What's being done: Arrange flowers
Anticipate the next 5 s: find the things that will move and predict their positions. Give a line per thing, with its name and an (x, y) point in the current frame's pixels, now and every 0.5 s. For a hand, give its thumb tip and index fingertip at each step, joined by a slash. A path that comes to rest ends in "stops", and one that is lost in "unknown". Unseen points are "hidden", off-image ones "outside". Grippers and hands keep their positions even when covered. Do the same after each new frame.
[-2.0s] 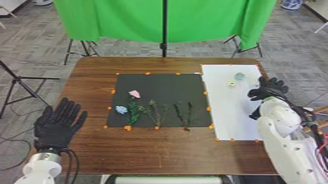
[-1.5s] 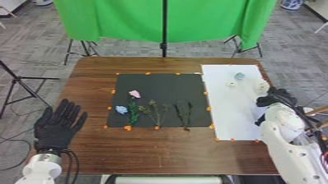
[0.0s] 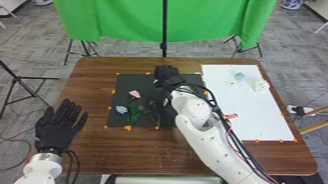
light blue flower head: (158, 82) hidden hidden hidden hidden hidden (149, 103) stops
small white flower head: (232, 84) (232, 84) (232, 84) (232, 84) (232, 84) (232, 84) (232, 84) hidden hidden (175, 81) hidden
left hand: (86, 113)/(80, 106) (84, 113)/(78, 105) (83, 111)/(76, 104) (83, 110)/(76, 103) (84, 111)/(77, 104) (86, 111)/(79, 104) (88, 111)/(81, 104) (87, 111)/(80, 105) (87, 111)/(79, 105) (89, 111)/(82, 104) (94, 108)/(86, 101)
right hand: (155, 85)/(157, 74) (148, 95)/(148, 83) (143, 101)/(143, 89) (143, 103)/(145, 89) (148, 99)/(153, 84) (162, 88)/(171, 72) (180, 82)/(189, 67) (202, 87)/(209, 73) (224, 91)/(229, 80) (188, 87)/(190, 75) (166, 98)/(167, 87)

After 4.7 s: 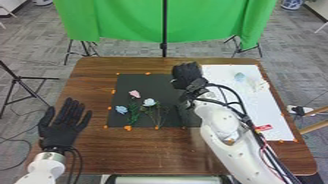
small white flower head: (175, 81) hidden hidden hidden (165, 106) stops
large cream flower head: (261, 86) (261, 86) (261, 86) (261, 86) (261, 86) hidden hidden hidden (217, 77) (185, 93) (183, 99)
left hand: (90, 111)/(83, 104) (96, 106)/(88, 99) (96, 105)/(88, 98) (95, 104)/(88, 97) (93, 106)/(86, 99) (91, 108)/(83, 101) (91, 110)/(83, 104) (92, 111)/(84, 105) (92, 113)/(84, 106) (93, 116)/(86, 109) (91, 117)/(84, 110)
right hand: (173, 85)/(174, 74) (162, 107)/(162, 96) (159, 107)/(158, 93) (155, 107)/(156, 91) (160, 100)/(164, 83) (237, 79)/(247, 58) (248, 89)/(253, 75) (243, 87)/(248, 73) (217, 83)/(218, 69) (187, 98)/(185, 84) (185, 104)/(181, 89)

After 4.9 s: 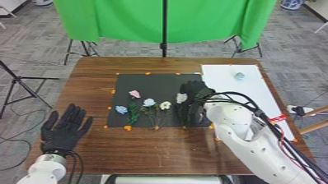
teal flower head: (239, 77) (239, 77) (239, 77) hidden hidden hidden hidden hidden hidden (194, 107) hidden
left hand: (91, 118)/(84, 110) (91, 117)/(84, 110) (90, 117)/(83, 110) (91, 116)/(84, 109) (94, 112)/(88, 105) (97, 111)/(90, 104) (98, 110)/(91, 103) (98, 107)/(91, 101) (97, 107)/(90, 101) (96, 108)/(89, 101) (94, 110)/(86, 104)
right hand: (185, 104)/(181, 89) (183, 106)/(180, 91) (184, 106)/(180, 88) (209, 76)/(213, 60) (231, 78)/(235, 64) (234, 81)/(239, 68) (222, 85)/(225, 74) (203, 97)/(204, 85) (196, 104)/(197, 93) (194, 104)/(194, 92) (187, 110)/(192, 97)

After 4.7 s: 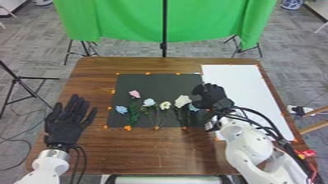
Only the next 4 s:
left hand: (95, 108)/(88, 102) (94, 110)/(85, 104) (93, 111)/(85, 104) (92, 111)/(85, 105) (93, 111)/(85, 106) (93, 112)/(85, 106) (89, 104)/(82, 97) (84, 93)/(78, 86) (79, 83)/(73, 75)
right hand: (193, 104)/(193, 91) (183, 119)/(190, 106) (177, 145)/(180, 133) (173, 139)/(177, 125) (174, 137)/(178, 123) (173, 125)/(176, 110) (190, 109)/(194, 96) (210, 93)/(216, 81) (231, 77)/(238, 66)

